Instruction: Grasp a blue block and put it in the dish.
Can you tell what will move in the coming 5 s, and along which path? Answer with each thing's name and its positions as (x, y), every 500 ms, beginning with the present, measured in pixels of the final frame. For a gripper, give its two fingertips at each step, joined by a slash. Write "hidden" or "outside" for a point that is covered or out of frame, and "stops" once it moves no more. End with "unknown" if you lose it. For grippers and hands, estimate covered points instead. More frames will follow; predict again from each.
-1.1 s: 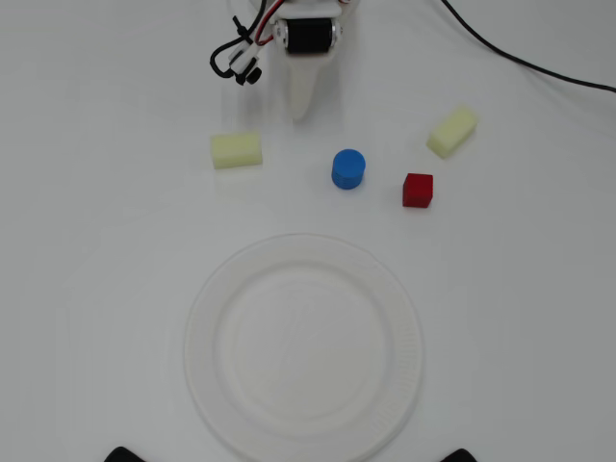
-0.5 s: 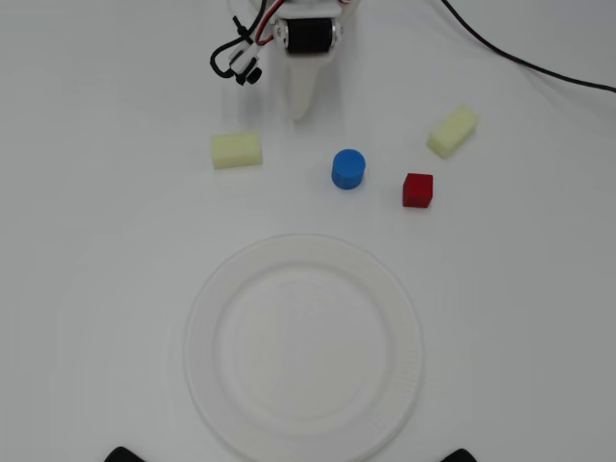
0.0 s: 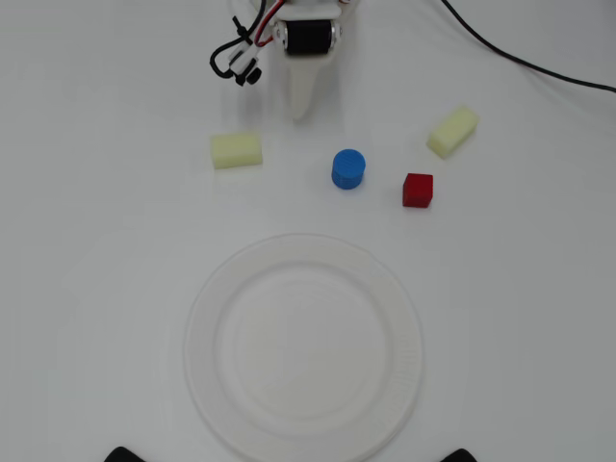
blue cylindrical block: (348, 168) (348, 168) (348, 168) (346, 167) (342, 162) (292, 181) (286, 218) (294, 257) (302, 297) (303, 305) (303, 304)
white robot gripper: (297, 119)/(299, 116) (310, 120)/(311, 114) (346, 167)/(337, 141) (369, 197)/(351, 154) (353, 185)/(343, 160) (300, 203)/(299, 185) (291, 240)/(292, 221) (297, 280)/(296, 260) (302, 320)/(301, 298) (301, 270)/(300, 249) (298, 197)/(298, 178)

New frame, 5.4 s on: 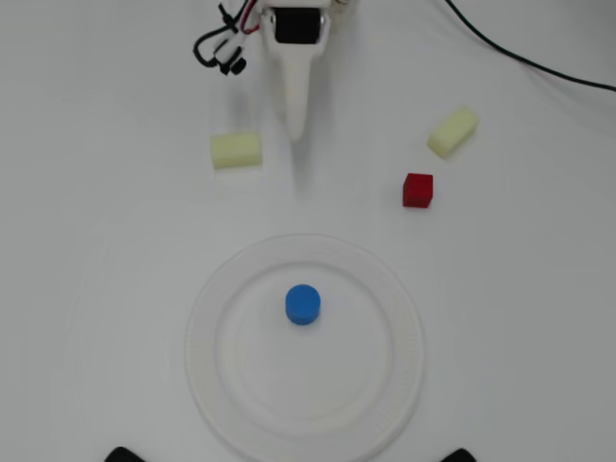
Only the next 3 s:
white robot gripper: (295, 139)/(295, 121) (289, 128)/(291, 119) (288, 120)/(290, 118) stops

